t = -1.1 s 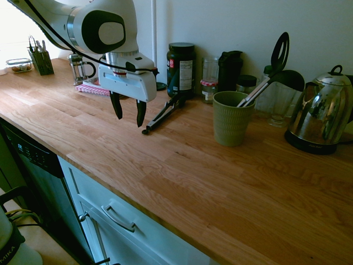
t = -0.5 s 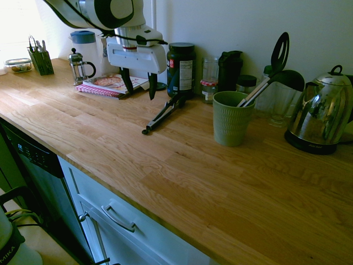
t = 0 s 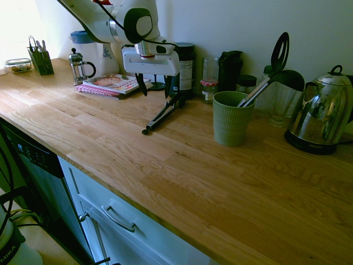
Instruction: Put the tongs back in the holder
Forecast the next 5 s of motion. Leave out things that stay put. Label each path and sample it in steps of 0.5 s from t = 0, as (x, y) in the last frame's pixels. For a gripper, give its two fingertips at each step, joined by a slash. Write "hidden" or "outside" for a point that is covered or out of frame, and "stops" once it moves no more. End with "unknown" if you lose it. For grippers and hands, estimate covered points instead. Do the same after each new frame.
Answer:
black and silver tongs: (165, 112) (165, 112) (165, 112) (168, 106) (171, 100) (178, 85) (203, 38) (234, 37) (261, 44) (259, 59) (246, 82)
robot gripper: (146, 96)/(166, 98) (151, 101)/(172, 104) (156, 105)/(172, 108) (162, 101)/(173, 103) (167, 96)/(175, 98) (177, 82)/(182, 83) (202, 32)/(207, 34) (232, 31)/(237, 33) (258, 39)/(263, 41) (256, 55)/(261, 58) (241, 77)/(250, 81)

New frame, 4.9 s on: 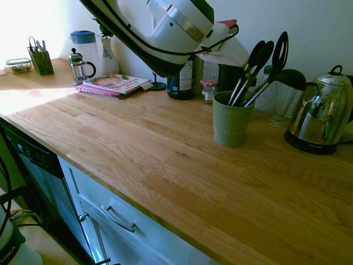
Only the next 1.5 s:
robot gripper: (244, 78)/(252, 82) (225, 70)/(235, 74) (205, 63)/(217, 67) (192, 57)/(206, 61)

